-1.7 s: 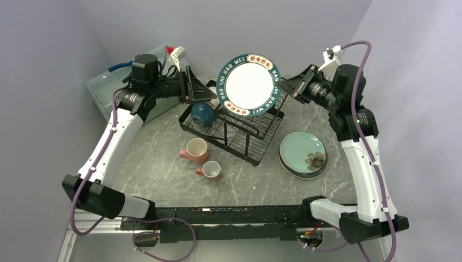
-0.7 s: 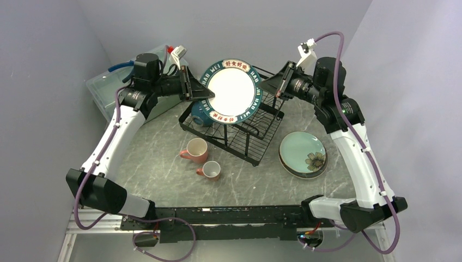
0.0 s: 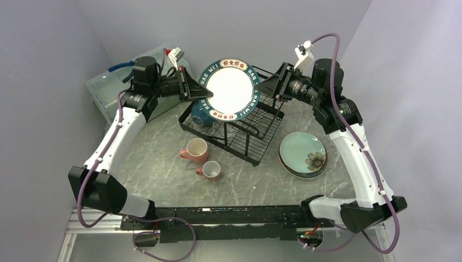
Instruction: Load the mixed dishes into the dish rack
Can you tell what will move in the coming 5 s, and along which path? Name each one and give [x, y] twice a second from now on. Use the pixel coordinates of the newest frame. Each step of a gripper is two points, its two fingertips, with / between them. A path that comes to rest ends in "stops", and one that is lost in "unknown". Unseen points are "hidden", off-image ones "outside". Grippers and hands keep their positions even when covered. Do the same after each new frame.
white plate with teal lettered rim: [230, 90] [229, 89] [229, 89] [242, 79] [255, 69] [269, 59] [267, 62] [265, 65] [263, 68] [263, 73] [263, 74]
robot's left gripper: [212, 94]/[212, 94] [212, 94]/[212, 94] [212, 94]/[212, 94] [205, 102]/[210, 99] [196, 111]/[203, 110] [194, 129]/[202, 128] [192, 140]/[199, 140] [191, 145]/[199, 144] stops
robot's right gripper: [255, 86]/[260, 88] [245, 90]/[249, 91] [244, 90]/[245, 90] [257, 79]/[258, 79] [271, 67]/[272, 67] [283, 56]/[284, 55] [279, 57]/[280, 56] [277, 61]/[278, 60] [275, 64]/[276, 63] [274, 69]/[275, 69] [274, 71]/[275, 70]

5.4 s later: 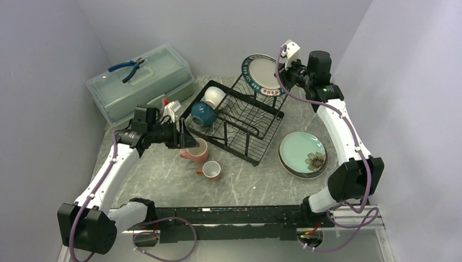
robot's left gripper: [191, 144]/[199, 144] [191, 144]/[199, 144] [195, 147]/[202, 148] [201, 151]/[208, 154] [202, 154]/[210, 158] [204, 158]/[212, 163] [205, 160]/[213, 165] stops
robot's right gripper: [275, 75]/[279, 71] [278, 70]/[287, 62] [295, 74]/[314, 68] [313, 111]/[332, 118] [305, 142]/[319, 153] [304, 161]/[313, 171] [302, 167]/[310, 177] [303, 166]/[308, 175] [303, 165]/[307, 173] [304, 164]/[305, 172] [304, 164]/[305, 170]

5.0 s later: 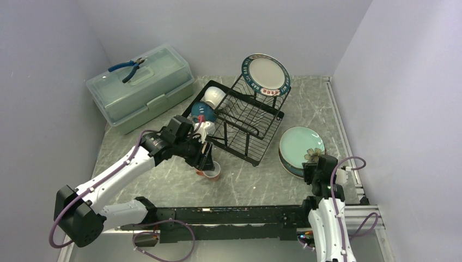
mint green flower plate: [302, 148] [302, 146] [302, 143] [301, 140] [301, 140] [300, 138] [301, 139] [302, 144] [305, 144] [313, 133] [324, 115]
robot's left gripper: [206, 163]/[214, 168] [207, 164]/[215, 169] [207, 164]/[215, 169] [207, 164]/[215, 170] [207, 164]/[215, 170] [207, 165]/[215, 170] [207, 165]/[215, 170] [206, 165]/[214, 170] [206, 164]/[214, 169] [205, 162]/[213, 167] [207, 153]/[216, 158]
robot's right gripper: [304, 164]/[305, 170] [306, 163]/[306, 169] [307, 156]/[306, 164] [307, 152]/[307, 159] [304, 155]/[304, 161] [304, 159]/[304, 159] [307, 154]/[307, 154] [310, 161]/[310, 161] [315, 159]/[315, 160] [323, 150]/[323, 150] [336, 133]/[336, 134]

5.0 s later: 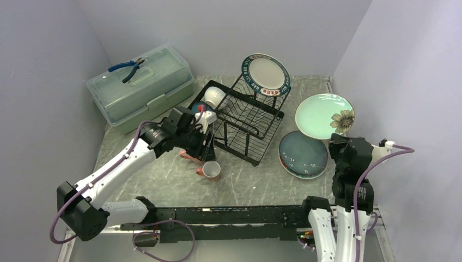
mint green flower plate: [325, 117] [318, 97] [302, 84] [281, 78] [264, 78] [250, 79] [236, 81] [237, 85] [235, 85] [238, 90] [253, 83]
robot's left gripper: [207, 153]/[216, 158] [211, 130]/[220, 134] [210, 111]/[218, 111] [213, 93]/[218, 90] [214, 85]/[217, 81] [214, 84]/[215, 82] [214, 85]/[214, 85] [214, 87]/[214, 87] [213, 87]/[213, 87] [212, 91]/[214, 89] [203, 100]/[208, 98]
robot's right gripper: [335, 135]/[335, 135] [336, 114]/[336, 115] [325, 97]/[325, 97] [310, 88]/[310, 89] [279, 85]/[279, 85] [266, 82]/[266, 82] [264, 81]/[265, 81] [260, 77]/[265, 79] [254, 80]/[256, 80] [258, 83]/[259, 83] [271, 75]/[272, 75]

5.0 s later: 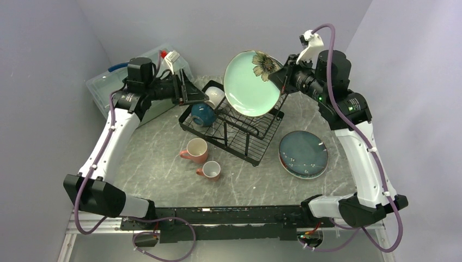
robot's left gripper: [203, 100]/[209, 98] [199, 114]/[206, 112] [195, 127]/[206, 126] [195, 129]/[206, 128] [195, 129]/[206, 128] [196, 129]/[206, 127] [196, 129]/[206, 128] [197, 130]/[207, 129] [203, 137]/[213, 138] [209, 145]/[220, 149] [213, 151]/[223, 158]
robot's right gripper: [271, 75]/[272, 75] [272, 70]/[273, 70] [265, 65]/[266, 64] [264, 67]/[264, 66] [265, 74]/[266, 73] [269, 77]/[270, 77] [269, 74]/[278, 65] [285, 72]/[305, 63] [312, 109]/[332, 114] [303, 150]/[319, 161] [299, 168]/[309, 180]

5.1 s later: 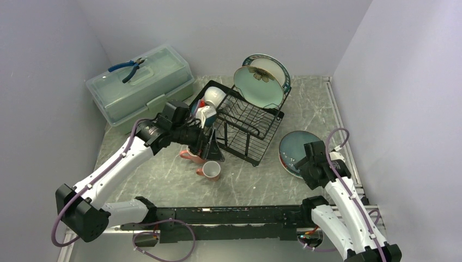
robot's right gripper: [299, 169]/[307, 181] [300, 169]/[304, 179] [301, 168]/[304, 177] [303, 169]/[305, 176] [304, 169]/[305, 176] [303, 168]/[304, 173] [304, 169]/[304, 170] [309, 170]/[309, 171] [315, 173]/[315, 173] stops

